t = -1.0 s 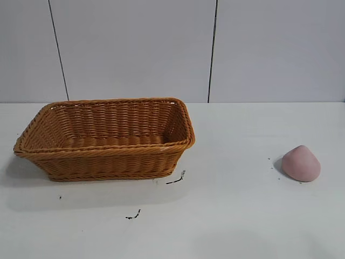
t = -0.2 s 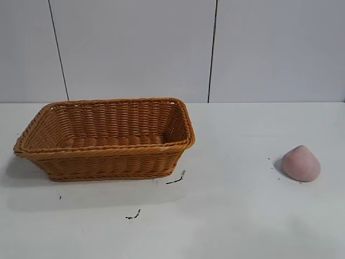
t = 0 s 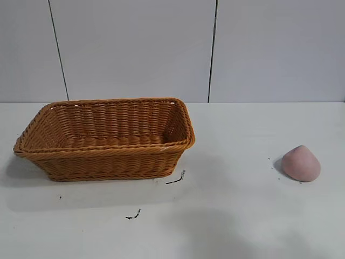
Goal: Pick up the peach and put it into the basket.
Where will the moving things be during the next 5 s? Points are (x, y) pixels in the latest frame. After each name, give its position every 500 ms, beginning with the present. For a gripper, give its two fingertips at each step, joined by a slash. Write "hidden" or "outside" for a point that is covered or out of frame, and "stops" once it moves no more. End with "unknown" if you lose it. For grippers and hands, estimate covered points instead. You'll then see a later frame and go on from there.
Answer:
pink peach: (301, 164) (301, 164) (301, 164) (301, 164) (301, 162) (303, 140) (291, 40) (197, 47) (154, 99) (128, 128) (127, 136)
black gripper: outside (315, 90)/(344, 92) (282, 134)/(328, 136) (277, 154)/(323, 154) (280, 160)/(321, 159) (298, 138)/(308, 129) (286, 38)/(298, 28) (192, 45)/(204, 34) (150, 98)/(160, 88) (114, 128)/(141, 120) (114, 70)/(159, 64)

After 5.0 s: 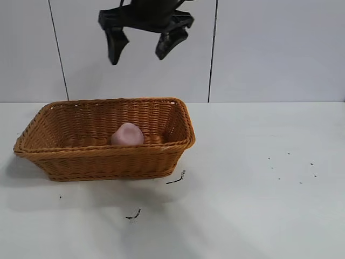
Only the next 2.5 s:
black gripper: (114, 65)/(160, 59) (228, 61)/(270, 59) (259, 44)/(306, 43) (294, 19)/(344, 18) outside outside

